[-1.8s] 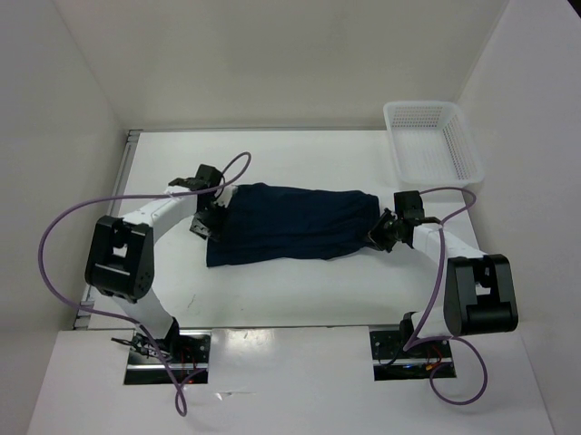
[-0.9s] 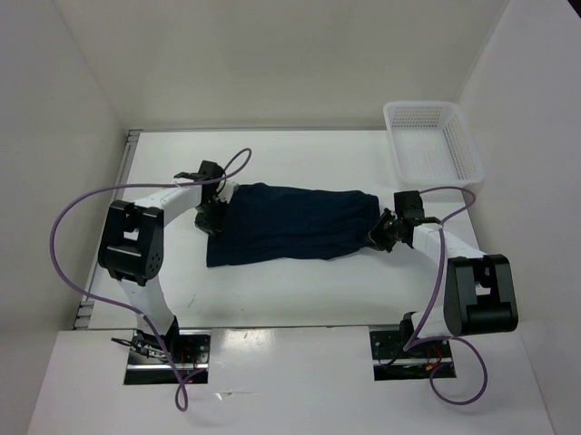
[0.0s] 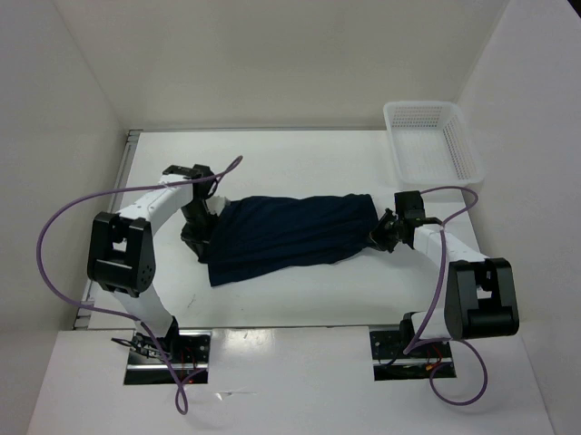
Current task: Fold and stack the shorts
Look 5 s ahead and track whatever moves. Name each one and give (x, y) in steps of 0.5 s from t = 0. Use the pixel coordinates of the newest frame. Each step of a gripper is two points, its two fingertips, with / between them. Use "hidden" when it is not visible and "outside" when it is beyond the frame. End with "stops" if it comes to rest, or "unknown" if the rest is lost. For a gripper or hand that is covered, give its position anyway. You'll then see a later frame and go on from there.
dark navy shorts: (287, 235) (286, 239) (286, 239) (286, 240) (293, 242) (295, 243) (295, 244) (295, 243) (294, 232) (284, 229) (258, 237)
robot's left gripper: (203, 258)/(203, 258) (204, 267)/(209, 268) (204, 269)/(214, 271) (214, 275)/(214, 275) (219, 264)/(219, 264) (212, 277)/(219, 279) (207, 239)/(217, 242) (222, 224)/(227, 225) (226, 206)/(235, 209) (221, 206)/(233, 210) (228, 208)/(228, 208)
robot's right gripper: (363, 241)/(365, 242) (368, 221)/(383, 236) (361, 226)/(374, 237) (365, 230)/(365, 230) (382, 232)/(382, 232) (373, 233)/(389, 258) (373, 238)/(382, 253) (378, 239)/(381, 243) (378, 217)/(382, 221) (327, 189)/(333, 189) (250, 216)/(255, 213)

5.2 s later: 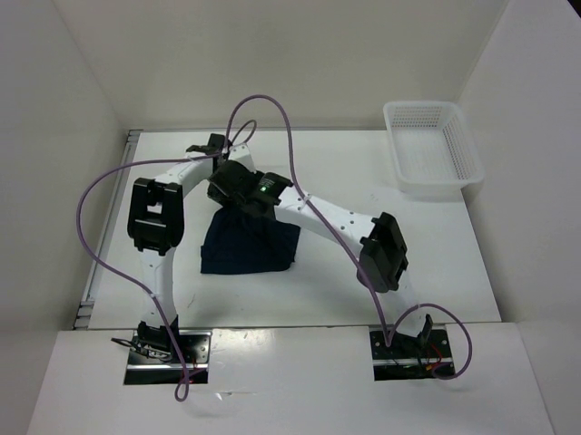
dark navy shorts: (249, 239) (256, 226) (275, 215) (300, 221) (282, 231) (279, 231) (279, 231) (279, 231) (273, 228) stops
robot's left gripper: (228, 208)/(228, 208) (208, 203)/(218, 205) (202, 198)/(216, 202) (226, 205)/(239, 207) (242, 209)/(242, 209) (234, 204)/(245, 205) (233, 175)/(249, 179) (251, 221)/(268, 226) (264, 215)/(264, 215) (242, 216)/(243, 216) (229, 221)/(241, 224)
robot's right gripper: (247, 201)/(253, 199) (300, 175)/(306, 175) (350, 174)/(356, 175) (354, 176)/(360, 177) (265, 228)/(269, 224) (226, 243)/(248, 223) (284, 198)/(313, 194) (308, 243)/(335, 248) (302, 256)/(315, 258) (309, 253)/(309, 253) (308, 254)/(318, 256)

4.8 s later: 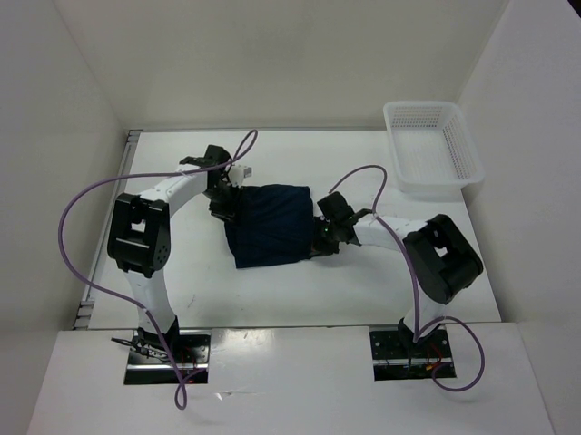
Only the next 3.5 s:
robot's left gripper: (232, 223)/(239, 225) (225, 215)/(241, 219) (224, 204)/(241, 209) (223, 198)/(241, 203) (224, 200)/(241, 205) (215, 167)/(241, 174) (150, 166)/(177, 164) (146, 182)/(172, 178)
robot's right gripper: (309, 254)/(310, 254) (313, 244)/(327, 246) (283, 231)/(283, 231) (247, 240)/(247, 240) (241, 244)/(241, 244) (249, 193)/(277, 182) (385, 162)/(413, 174) (399, 167)/(426, 181)

